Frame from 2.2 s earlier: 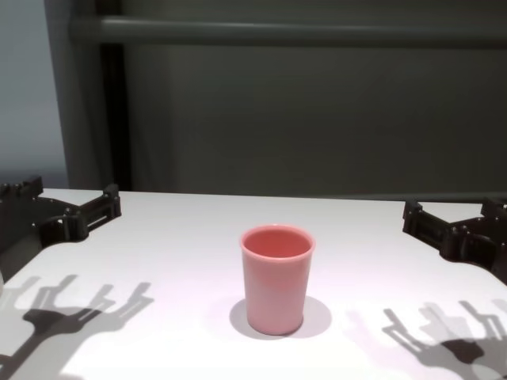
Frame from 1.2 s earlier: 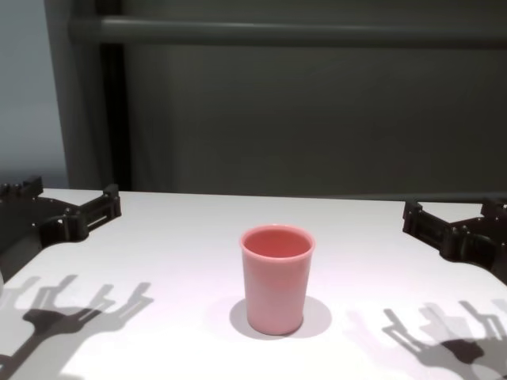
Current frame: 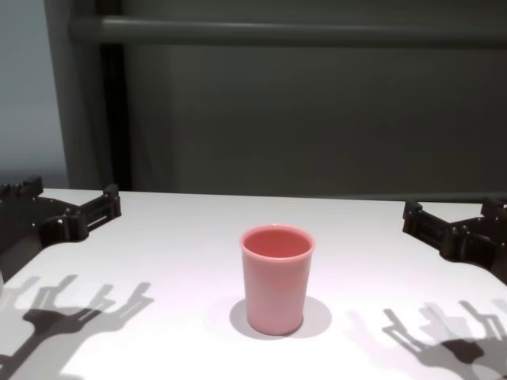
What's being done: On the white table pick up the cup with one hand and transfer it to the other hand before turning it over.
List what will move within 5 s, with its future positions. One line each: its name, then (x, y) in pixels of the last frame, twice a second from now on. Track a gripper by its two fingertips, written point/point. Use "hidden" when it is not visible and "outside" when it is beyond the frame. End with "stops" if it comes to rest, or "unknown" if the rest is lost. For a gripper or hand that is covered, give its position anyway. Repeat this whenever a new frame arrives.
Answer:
robot's left gripper: (32, 199)/(103, 206) (32, 199)/(103, 206) (32, 199)/(103, 206) (32, 199)/(103, 206) (32, 199)/(103, 206) (32, 199)/(103, 206) (34, 201)/(106, 211) (47, 185)/(117, 205) (84, 143)/(145, 181) (131, 115)/(172, 175) (174, 124)/(183, 198)

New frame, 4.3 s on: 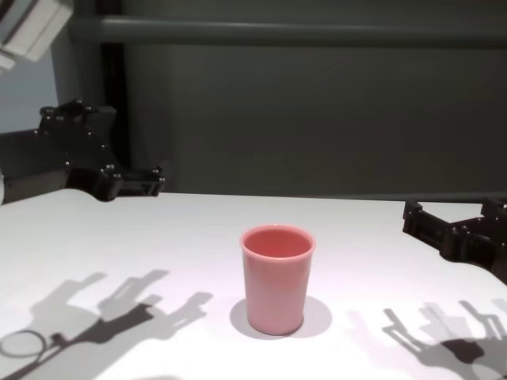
robot's left gripper: (113, 123)/(163, 175) (158, 116)/(181, 185) (191, 141)/(182, 216) (219, 160)/(188, 231) (246, 180)/(201, 246) (258, 195)/(201, 253) (267, 209)/(201, 260) (274, 226)/(203, 273) (277, 234)/(205, 278) (279, 245)/(208, 290) (281, 260)/(211, 304)

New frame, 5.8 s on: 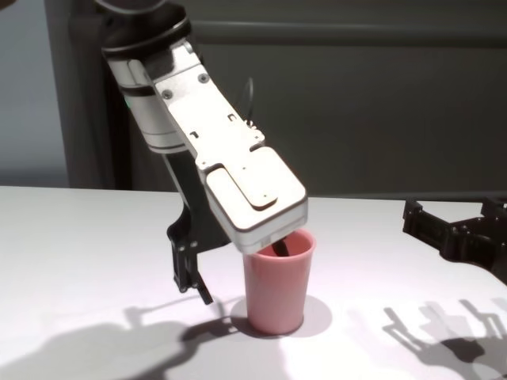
pink cup: (276, 279) (276, 279) (277, 278) (280, 275) (282, 272) (286, 248) (286, 208) (291, 154) (295, 125) (322, 79) (361, 51)
robot's left gripper: (279, 273)/(211, 313) (273, 280)/(220, 311) (260, 288)/(233, 304) (253, 290)/(245, 295) (258, 287)/(253, 291) (263, 270)/(258, 274) (264, 235)/(260, 240) (274, 188)/(272, 194) (283, 157)/(283, 163) (312, 114)/(314, 118) (349, 88)/(351, 92)

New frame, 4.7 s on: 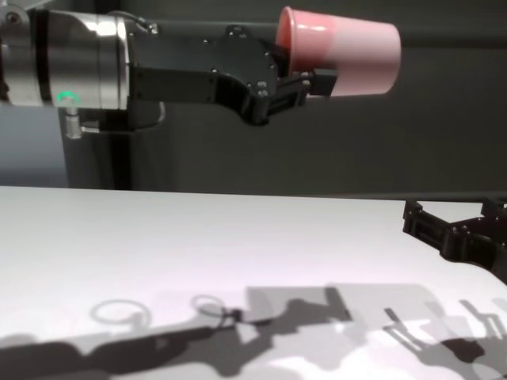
pink cup: (338, 54) (375, 49) (378, 65) (378, 70) (376, 68) stops
robot's left gripper: (328, 97)/(330, 101) (359, 91)/(361, 95) (365, 105)/(367, 108) (364, 100)/(366, 103) (360, 98)/(362, 101) stops
robot's right gripper: (403, 220)/(475, 220) (403, 220)/(475, 220) (403, 220)/(475, 220) (403, 220)/(475, 220) (403, 220)/(475, 220) (403, 220)/(475, 220) (403, 220)/(475, 220) (403, 220)/(475, 220) (406, 219)/(477, 220) (438, 206)/outside (496, 179)/outside

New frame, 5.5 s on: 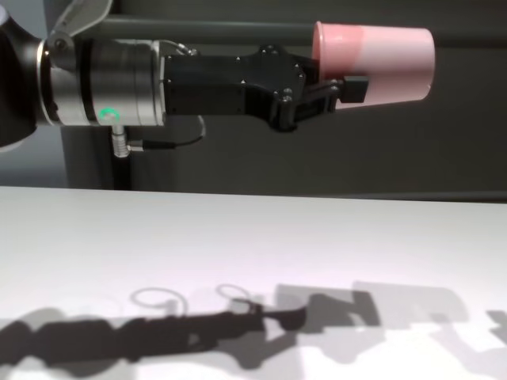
robot's right gripper: outside outside outside outside outside/(490, 193) (494, 98)/(465, 176) (469, 72)/(440, 153) (447, 51)/(418, 134) (421, 43)/(394, 126) (401, 40)/(375, 124) (394, 42)/(369, 126)

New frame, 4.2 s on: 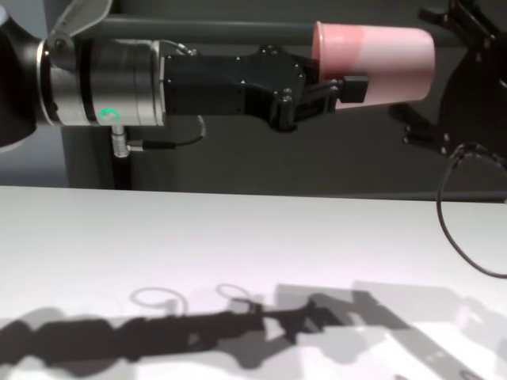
robot's left gripper: (358, 101)/(360, 105) (358, 101)/(360, 105) (358, 101)/(360, 105) (358, 101)/(360, 105) (358, 101)/(360, 105) (359, 101)/(361, 105) (360, 98)/(366, 108) (359, 91)/(375, 117) (354, 85)/(379, 124) (352, 83)/(379, 127) (347, 90)/(374, 133)
robot's right gripper: (412, 41)/(385, 125) (396, 40)/(371, 124) (393, 43)/(369, 127) (393, 46)/(370, 125) (391, 51)/(372, 119) stops

